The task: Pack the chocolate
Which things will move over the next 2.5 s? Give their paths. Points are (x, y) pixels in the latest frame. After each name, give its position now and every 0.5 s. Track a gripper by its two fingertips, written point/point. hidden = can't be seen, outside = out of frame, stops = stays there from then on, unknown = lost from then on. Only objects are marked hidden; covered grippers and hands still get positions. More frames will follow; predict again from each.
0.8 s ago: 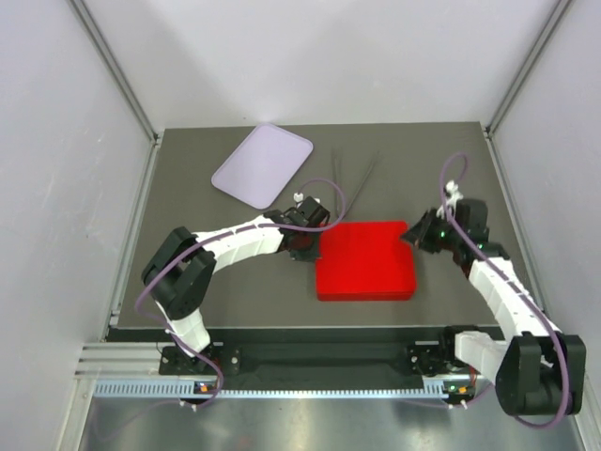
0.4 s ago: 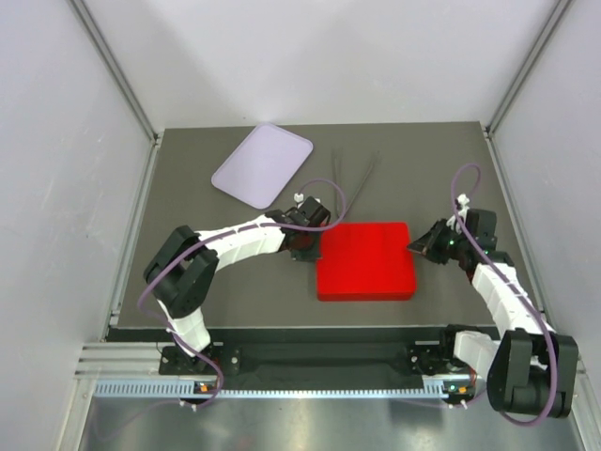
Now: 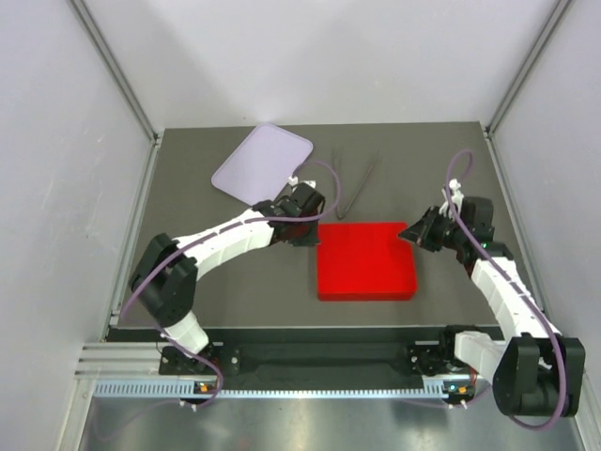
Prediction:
robot's left gripper: (314, 244)/(314, 244) (336, 246)/(336, 246) (328, 246)/(328, 246) (317, 220)/(323, 220) (280, 245)/(305, 253) (275, 246)/(299, 254)
robot's right gripper: (399, 236)/(399, 236) (398, 243)/(398, 243) (382, 232)/(382, 232) (389, 213)/(400, 214) (414, 243)/(446, 245) (416, 249)/(448, 252)

